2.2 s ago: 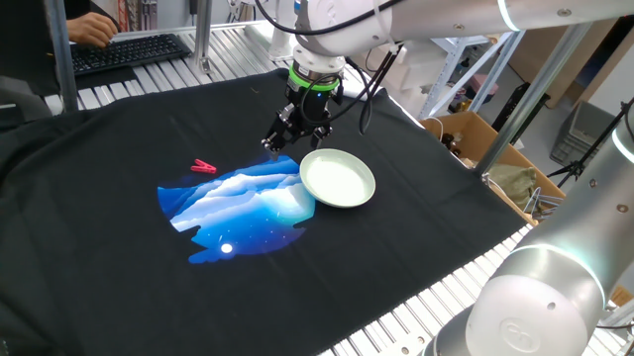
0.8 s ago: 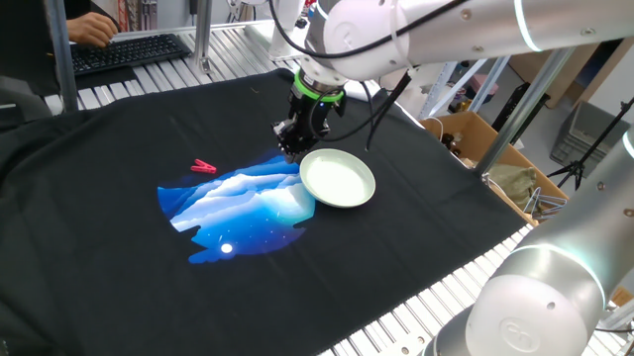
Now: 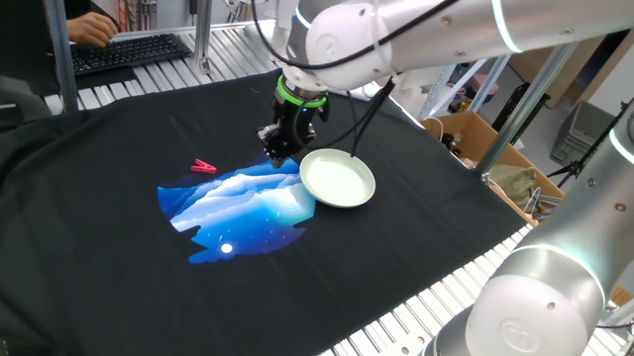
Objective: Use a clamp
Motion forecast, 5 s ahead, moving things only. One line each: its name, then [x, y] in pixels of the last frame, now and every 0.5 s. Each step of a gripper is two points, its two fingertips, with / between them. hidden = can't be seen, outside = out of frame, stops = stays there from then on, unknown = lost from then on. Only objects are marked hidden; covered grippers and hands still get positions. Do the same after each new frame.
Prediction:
gripper: [270, 166]/[270, 166] [252, 168]/[252, 168] [231, 166]/[231, 166] [228, 159]/[228, 159] [229, 156]/[229, 156] [229, 156]/[229, 156] [229, 156]/[229, 156] [229, 156]/[229, 156] [221, 157]/[221, 157] [206, 155]/[206, 155] [200, 157]/[200, 157]

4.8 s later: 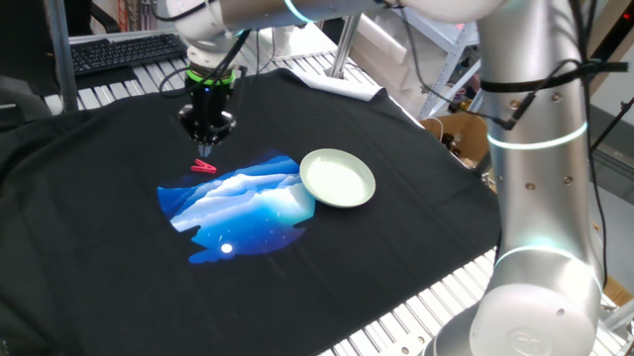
gripper: [204, 155]/[204, 155] [199, 157]/[199, 157] [195, 156]/[195, 156] [193, 153]/[195, 159] [195, 154]/[196, 160] [198, 152]/[197, 163] [199, 151]/[197, 162] [200, 155]/[197, 166] stops

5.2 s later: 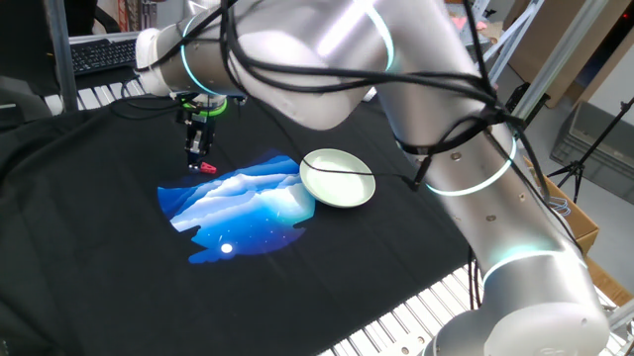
red clothespin: [204, 167] [204, 167] [203, 167] [203, 167] [203, 167] [203, 167] [205, 167] [205, 165] [205, 162] [207, 159] [214, 158]
gripper: [200, 158]/[196, 170] [199, 162]/[196, 168] [198, 161]/[195, 168] [198, 158]/[194, 170] [198, 158]/[194, 170] [198, 159]/[194, 168] [198, 161]/[195, 167] [197, 161]/[196, 166] [196, 160]/[196, 164] [197, 157]/[198, 161] [203, 157]/[206, 161]

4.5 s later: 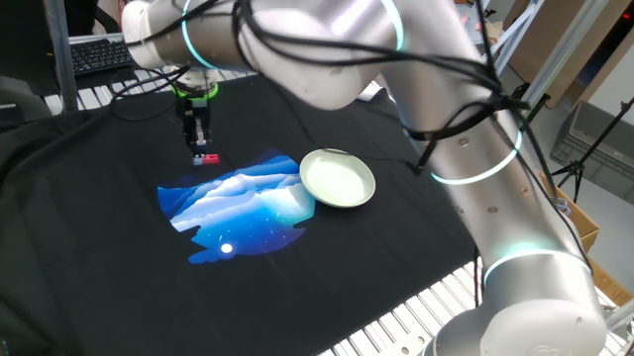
red clothespin: [207, 159] [214, 158] [224, 158] [235, 156] [240, 150] [242, 148] [244, 145] [246, 144] [248, 145] [250, 146] [259, 149]
gripper: [197, 157]/[198, 161] [203, 157]/[207, 161] [217, 160]/[221, 162] [233, 160]/[239, 162] [237, 153]/[242, 156] [239, 147]/[245, 150] [240, 147]/[245, 149] [239, 147]/[244, 150] [240, 147]/[245, 150] [240, 146]/[245, 149] [246, 150]/[251, 153]

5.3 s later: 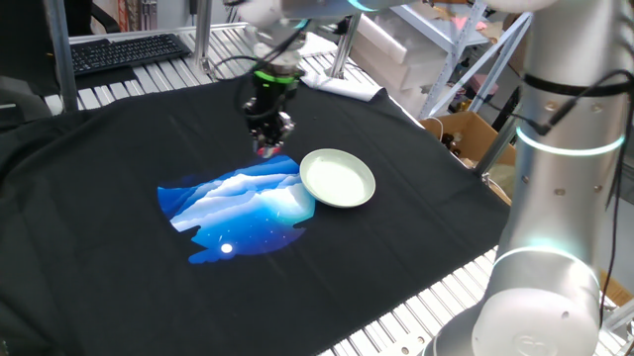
red clothespin: [268, 150] [286, 155] [300, 164] [305, 172] [309, 175] [314, 178] [318, 181] [318, 185] stops
gripper: [259, 152]/[264, 155] [281, 158]/[286, 161] [297, 168]/[302, 171] [301, 177]/[307, 179] [304, 182]/[310, 183] [310, 184]/[316, 184] [314, 186]/[320, 186] [316, 192]/[321, 191] stops

